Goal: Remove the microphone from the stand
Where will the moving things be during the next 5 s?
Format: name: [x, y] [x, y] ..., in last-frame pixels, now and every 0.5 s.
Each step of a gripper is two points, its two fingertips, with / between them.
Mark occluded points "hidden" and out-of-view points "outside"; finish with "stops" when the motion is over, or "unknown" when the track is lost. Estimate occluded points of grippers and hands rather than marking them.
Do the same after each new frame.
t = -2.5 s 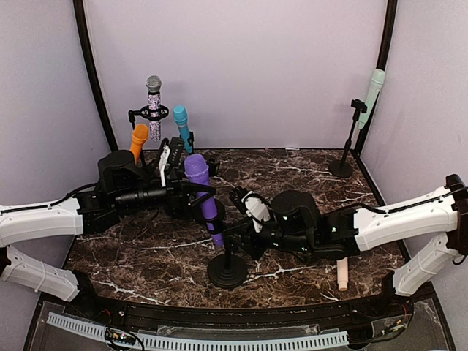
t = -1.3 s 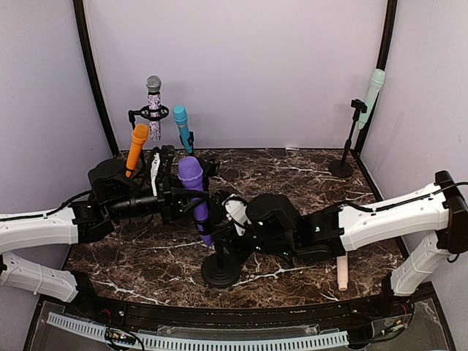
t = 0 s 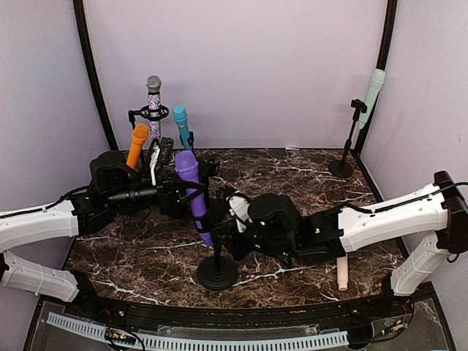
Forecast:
purple microphone: [193, 195] [191, 196] [192, 194] [193, 192] [192, 190] [192, 187] [190, 183] [177, 147] [164, 138] [156, 154] [155, 179]
short black microphone stand: [216, 260] [213, 262] [212, 262] [211, 262] [211, 262] [211, 262] [211, 262] [212, 263] [223, 263] [249, 252] [250, 219]
left gripper: [205, 187]/[200, 182] [201, 190]/[197, 185] [203, 186]/[199, 180] [204, 182]/[199, 177] [203, 180]/[199, 175] [202, 177]/[197, 172] [201, 173]/[197, 168] [186, 137]/[182, 133] [173, 129]/[169, 126] [166, 148]/[162, 144] [165, 174]/[161, 169]
right gripper: [212, 235]/[214, 228] [210, 236]/[212, 229] [209, 235]/[211, 228] [209, 234]/[211, 228] [209, 234]/[211, 228] [209, 234]/[211, 228] [209, 234]/[211, 228] [210, 237]/[213, 231] [222, 240]/[224, 234] [247, 230]/[249, 224] [249, 199]/[250, 193]

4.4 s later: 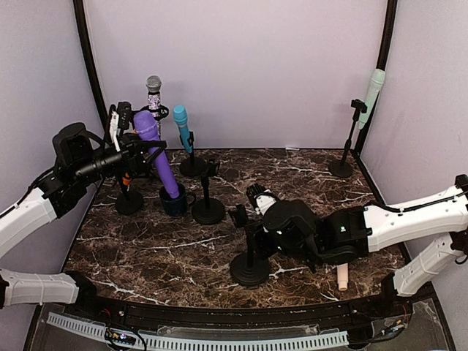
purple microphone: [156, 151] [155, 176] [156, 192] [158, 204] [155, 228] [150, 247] [147, 259] stops
short black microphone stand: [249, 256] [250, 223] [249, 207] [246, 202] stops
left gripper: [166, 145]/[162, 141] [165, 171]/[161, 166] [166, 186]/[161, 181] [167, 195]/[163, 190] [165, 219]/[162, 210] [160, 239]/[156, 227] [159, 249]/[154, 237] [164, 249]/[157, 234] [160, 229]/[153, 215] [146, 190]/[145, 182] [135, 176]/[137, 169]
right gripper: [246, 233]/[249, 227] [249, 203]/[250, 196] [247, 189]/[247, 182] [242, 187]/[243, 180] [253, 177]/[253, 171] [277, 185]/[277, 180] [295, 195]/[296, 190] [303, 198]/[304, 193] [317, 189]/[319, 183] [336, 168]/[339, 162] [347, 145]/[350, 139]

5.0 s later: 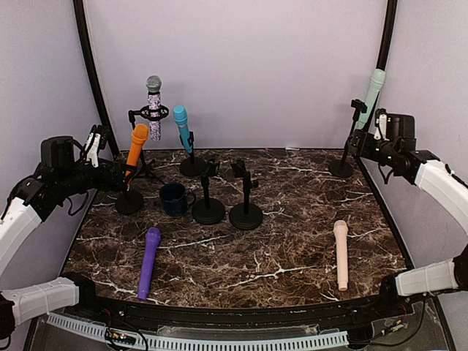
mint green microphone: [371, 97] [371, 97] [371, 97] [371, 97] [369, 96] [356, 97] [326, 111] [296, 135] [286, 145] [282, 151] [292, 154]
tall black telescopic microphone stand: [347, 147] [347, 147] [347, 147] [347, 147] [345, 149] [331, 158] [300, 181] [272, 211] [264, 220] [260, 224] [262, 224]
left gripper: [135, 175]/[136, 169] [140, 186]/[141, 180] [142, 187]/[143, 181] [144, 188]/[145, 183] [144, 189]/[146, 184] [145, 190]/[146, 184] [147, 192]/[148, 186] [155, 182]/[151, 176] [170, 168]/[162, 160] [186, 152]/[175, 144] [234, 156]/[223, 150]
right gripper: [348, 143]/[350, 137] [362, 118]/[365, 112] [364, 91]/[368, 86] [364, 83]/[369, 79] [365, 84]/[369, 80] [347, 79]/[354, 76] [315, 89]/[324, 88] [282, 114]/[294, 111] [270, 125]/[284, 120] [265, 131]/[278, 126] [277, 134]/[290, 131]

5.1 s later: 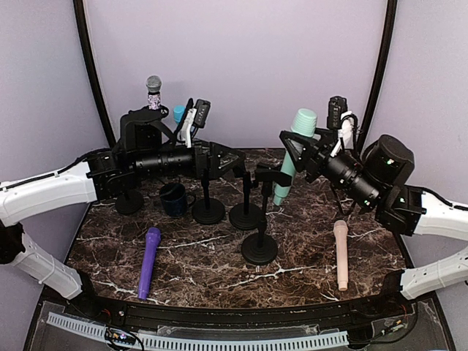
mint green microphone: [295, 154] [298, 157] [298, 157] [294, 156] [291, 156] [291, 159] [291, 170] [289, 185] [288, 189] [287, 191] [286, 195]
tall black telescopic microphone stand: [263, 224] [263, 224] [263, 224] [262, 224] [262, 224] [262, 226] [262, 229] [262, 234] [262, 236] [260, 238] [257, 242]
left gripper: [245, 156]/[234, 152] [262, 157]/[248, 151] [273, 164]/[266, 156] [274, 168]/[269, 160] [271, 170]/[268, 161] [271, 173]/[268, 164] [273, 182]/[270, 175] [272, 197]/[269, 189] [270, 200]/[266, 192] [255, 199]/[240, 178] [257, 218]/[249, 192]
right gripper: [280, 135]/[293, 132] [287, 139]/[299, 135] [286, 138]/[298, 135] [282, 137]/[294, 134] [278, 137]/[290, 133] [278, 141]/[290, 137] [278, 155]/[290, 152] [276, 172]/[287, 169] [275, 175]/[287, 172] [273, 178]/[285, 174] [273, 183]/[284, 179]

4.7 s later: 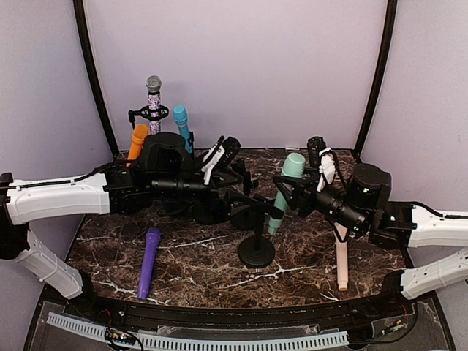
mint green microphone: [287, 192] [285, 197] [284, 197] [283, 197] [294, 200] [309, 201] [321, 202] [320, 212] [324, 229] [328, 247] [330, 259]
tall black telescopic microphone stand: [259, 238] [257, 244] [256, 246] [255, 246] [257, 246] [269, 228] [281, 208] [283, 198] stops
left gripper: [254, 205]/[243, 179] [258, 225]/[253, 199] [260, 226]/[257, 205] [260, 224]/[257, 211] [262, 222]/[258, 213] [273, 204]/[271, 196] [285, 186]/[283, 179] [282, 178]/[280, 172] [246, 173]/[240, 165] [210, 168]/[199, 159] [167, 199]/[162, 192]
right gripper: [273, 179]/[285, 175] [272, 185]/[284, 181] [271, 186]/[282, 183] [269, 186]/[282, 183] [280, 188]/[292, 185] [296, 186]/[307, 183] [309, 185]/[320, 183] [309, 195]/[319, 192] [313, 211]/[323, 206] [318, 227]/[326, 220] [319, 239]/[329, 232]

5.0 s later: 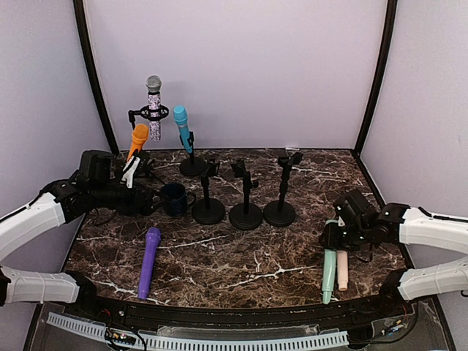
mint green microphone: [330, 260] [328, 262] [328, 263] [327, 263] [323, 263] [322, 263] [319, 263] [316, 263] stops
left gripper: [165, 200]/[160, 194] [164, 202]/[160, 195] [164, 202]/[160, 195] [164, 202]/[160, 195] [163, 201]/[160, 195] [160, 199]/[157, 193] [142, 189]/[140, 185] [111, 160]/[108, 156] [114, 161]/[110, 157] [119, 164]/[115, 160] [127, 170]/[124, 165]
right gripper: [320, 241]/[329, 233] [319, 247]/[330, 240] [318, 247]/[330, 241] [317, 246]/[330, 241] [316, 244]/[331, 238] [316, 232]/[326, 224] [319, 215]/[324, 206] stops

